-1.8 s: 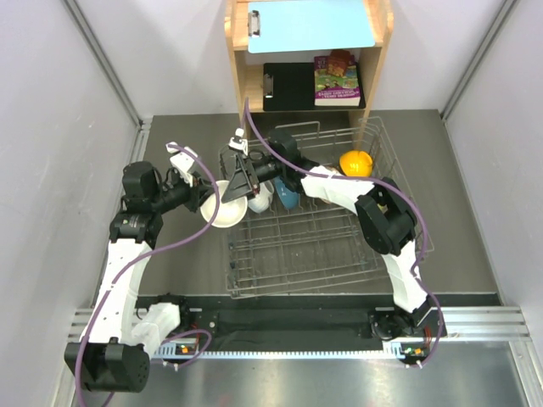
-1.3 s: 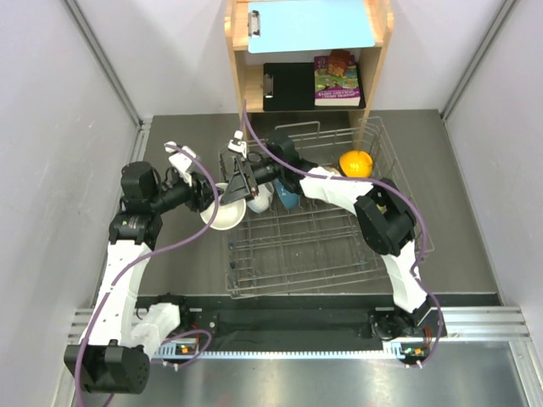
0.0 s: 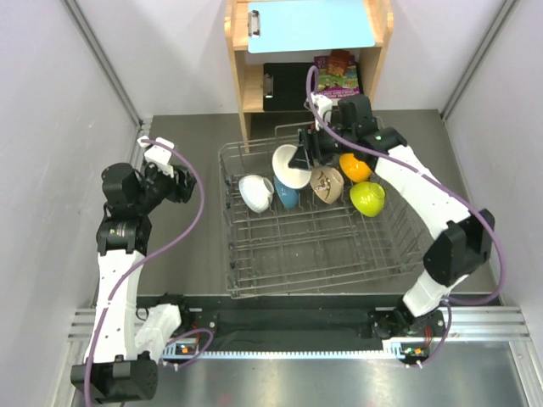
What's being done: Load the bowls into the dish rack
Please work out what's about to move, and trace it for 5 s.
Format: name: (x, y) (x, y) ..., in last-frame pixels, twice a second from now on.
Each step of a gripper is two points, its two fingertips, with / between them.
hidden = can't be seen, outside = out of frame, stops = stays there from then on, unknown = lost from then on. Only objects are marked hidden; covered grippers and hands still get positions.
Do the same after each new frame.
beige floral bowl with white interior: (291, 166) (332, 183) (363, 199) (378, 211) (384, 221) (384, 226) (382, 226) (384, 223) (386, 220) stops
robot's left gripper: (180, 167)/(198, 175) (180, 173)/(198, 181) (182, 175)/(199, 184) (183, 179)/(201, 188) (184, 181)/(201, 189) (185, 183)/(202, 192) (186, 184)/(202, 192) (184, 183)/(201, 191) (177, 185)/(195, 192) (174, 189)/(192, 196) (175, 191)/(193, 198)
robot's right gripper: (288, 165)/(300, 157) (330, 188)/(346, 176) (358, 195)/(375, 182) (373, 211)/(390, 198) (380, 222)/(396, 207) (381, 224)/(394, 211) (396, 213)/(401, 208) (395, 210)/(400, 204) (388, 201)/(392, 195) (390, 205)/(392, 199) (393, 206)/(394, 199)

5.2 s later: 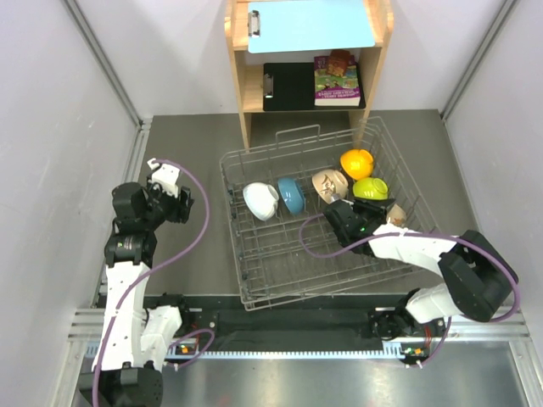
beige floral bowl with white interior: (391, 220) (391, 222) (389, 226) (387, 230) (385, 231) (382, 232) (380, 234) (377, 237) stops
robot's left gripper: (175, 191)/(193, 199) (175, 192)/(193, 199) (175, 193)/(193, 200) (175, 193)/(193, 200) (175, 193)/(193, 200) (176, 195)/(194, 202) (175, 193)/(193, 201) (176, 193)/(194, 201) (177, 193)/(194, 201) (172, 191)/(200, 203) (179, 185)/(205, 199)
robot's right gripper: (393, 206)/(394, 200) (391, 207)/(392, 201) (385, 218)/(386, 199) (382, 220)/(385, 200) (378, 221)/(384, 200) (374, 223)/(387, 199) (369, 225)/(385, 202) (359, 224)/(378, 201) (348, 220)/(368, 197) (338, 182)/(363, 157) (368, 159)/(401, 136)

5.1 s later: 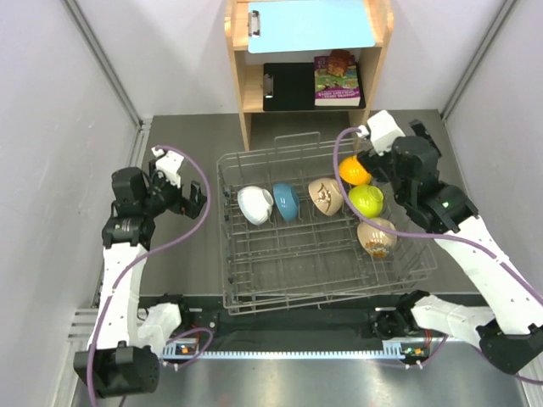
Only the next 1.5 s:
white bowl: (255, 205) (255, 205) (254, 202) (253, 194)
robot's left gripper: (182, 182)/(208, 196) (196, 166)/(221, 179) (200, 151)/(225, 162) (202, 139)/(226, 150)
robot's right gripper: (384, 158)/(419, 138) (425, 149)/(467, 139) (418, 160)/(460, 153) (416, 164)/(456, 158)

